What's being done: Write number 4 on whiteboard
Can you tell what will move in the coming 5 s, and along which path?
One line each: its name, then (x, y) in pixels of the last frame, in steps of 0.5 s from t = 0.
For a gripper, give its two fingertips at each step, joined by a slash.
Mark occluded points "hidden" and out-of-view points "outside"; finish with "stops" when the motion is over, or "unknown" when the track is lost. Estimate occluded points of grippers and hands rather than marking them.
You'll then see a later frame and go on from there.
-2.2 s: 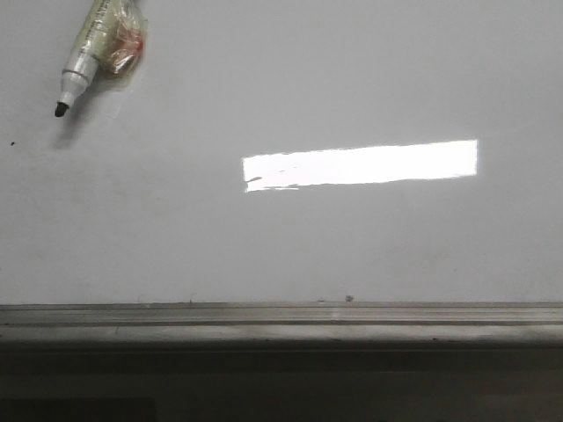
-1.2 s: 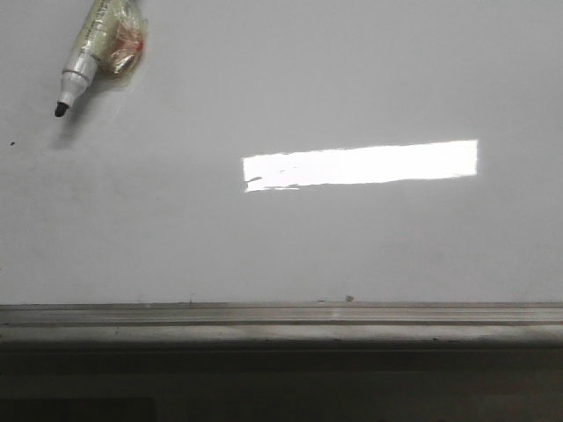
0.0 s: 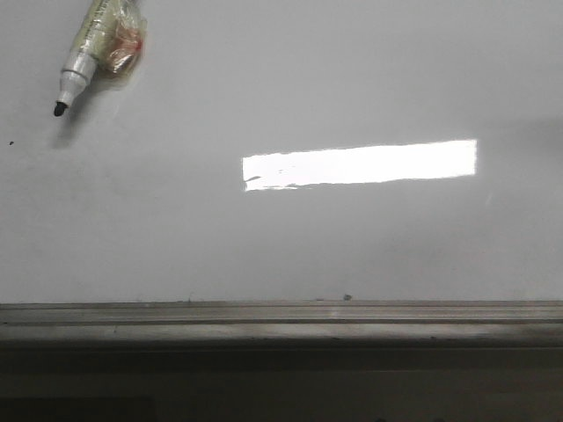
marker with taped red magnet: (104, 40) (104, 40) (104, 40) (109, 40) (179, 42) (277, 44) (344, 22) (363, 7) (368, 4) (368, 6) (325, 34)
left gripper: outside outside (114, 29)/(55, 48) (119, 38)/(75, 46) (175, 51)/(139, 47) (269, 57)/(233, 45) (338, 31)/(303, 18) (361, 14)/(325, 2) outside outside outside
right gripper: outside outside outside outside (511, 31)/(517, 57) (478, 12)/(484, 28) (448, 0)/(457, 11) outside outside outside (334, 14)/(356, 35)

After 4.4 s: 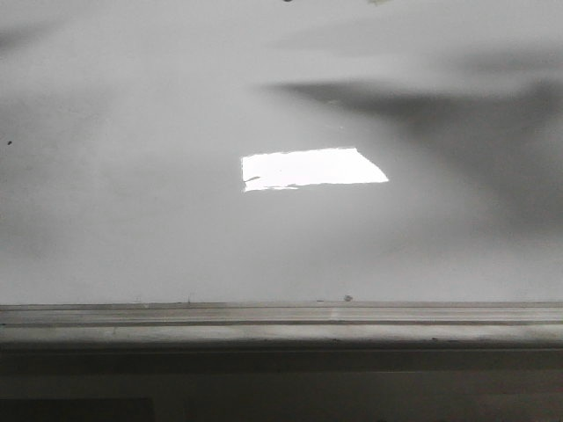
marker with taped red magnet: (376, 1) (334, 29) (328, 42) (360, 27) (352, 24) (329, 52) (300, 15) (288, 8) (291, 11) (289, 11) (286, 11)
left gripper: outside outside outside outside outside outside outside outside (297, 1)/(264, 0) (301, 11)/(265, 3) (304, 20)/(266, 7)
right gripper: outside outside (355, 11)/(378, 31) (392, 4)/(412, 15) (388, 5)/(405, 13) (357, 19)/(381, 41) outside outside outside outside outside

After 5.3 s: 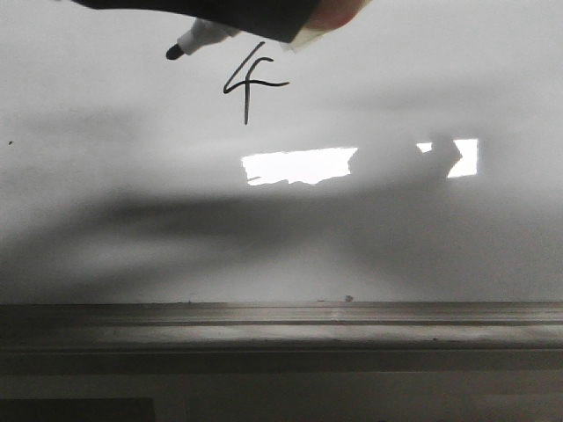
marker with taped red magnet: (286, 12) (103, 8) (80, 19) (99, 35) (108, 44) stops
left gripper: (304, 23)/(266, 9) outside (110, 13)/(57, 26) (133, 31)/(72, 48) (149, 33)/(75, 56) outside outside outside outside outside outside

